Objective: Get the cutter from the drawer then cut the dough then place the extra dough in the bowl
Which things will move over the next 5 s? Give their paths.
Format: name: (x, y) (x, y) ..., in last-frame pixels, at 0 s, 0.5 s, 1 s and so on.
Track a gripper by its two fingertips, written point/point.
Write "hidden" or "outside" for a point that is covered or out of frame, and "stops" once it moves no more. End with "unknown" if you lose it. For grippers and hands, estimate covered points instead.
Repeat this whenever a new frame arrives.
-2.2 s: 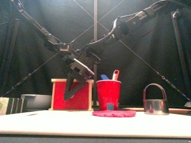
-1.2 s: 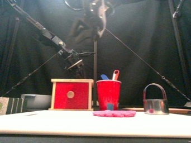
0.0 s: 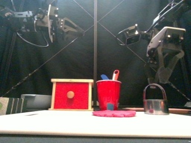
round metal cutter with handle: (156, 101) (156, 101) (142, 98) (127, 95) (115, 92) (115, 95) stops
robot's left gripper: (82, 32)/(83, 26) (76, 42)/(78, 35) (75, 47)/(77, 41) (68, 57)/(70, 52) (66, 61)/(67, 56) (65, 62)/(67, 57) (65, 62)/(67, 57) (65, 61)/(67, 56) (83, 46)/(82, 40) (97, 55)/(99, 44) (101, 64)/(104, 55)
robot's right gripper: (157, 80)/(149, 85) (156, 90)/(148, 91) (145, 81)/(143, 82) (118, 69)/(117, 72) (109, 78)/(109, 79) (109, 82)/(108, 83) (106, 81)/(106, 83) (102, 62)/(102, 69) (119, 34)/(115, 48) (140, 45)/(128, 60) (135, 66)/(126, 78)

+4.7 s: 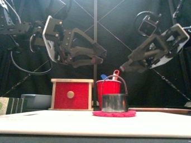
robot's left gripper: (100, 57)/(103, 48) (102, 75)/(105, 69) (102, 81)/(106, 77) (103, 86)/(107, 84) (106, 85)/(109, 83) (107, 87)/(110, 85) (106, 93)/(109, 92) (105, 95)/(106, 94) (103, 99)/(103, 99) (101, 107)/(101, 107) (100, 112)/(100, 113)
robot's right gripper: (133, 54)/(123, 67) (132, 74)/(124, 84) (124, 78)/(119, 86) (122, 75)/(119, 85) (123, 78)/(119, 87) (123, 83)/(121, 88) (123, 87)/(121, 92) (122, 89)/(121, 92) (127, 99)/(126, 101) (140, 114)/(138, 115) (146, 120)/(143, 121)

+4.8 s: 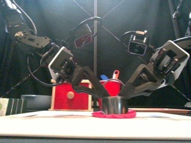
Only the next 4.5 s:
robot's left gripper: (101, 110)/(100, 111) (98, 115)/(97, 117) (98, 118)/(96, 120) (98, 118)/(97, 121) (99, 118)/(97, 120) (103, 113)/(102, 114) (104, 109)/(103, 110) (106, 94)/(106, 92) (109, 68)/(109, 62) (94, 72)/(92, 69)
robot's right gripper: (144, 118)/(141, 119) (148, 122)/(144, 123) (149, 124)/(146, 124) (149, 124)/(146, 124) (148, 123)/(145, 124) (144, 120)/(139, 120) (141, 113)/(134, 115) (139, 98)/(131, 104) (134, 94)/(126, 101) (132, 84)/(124, 93)

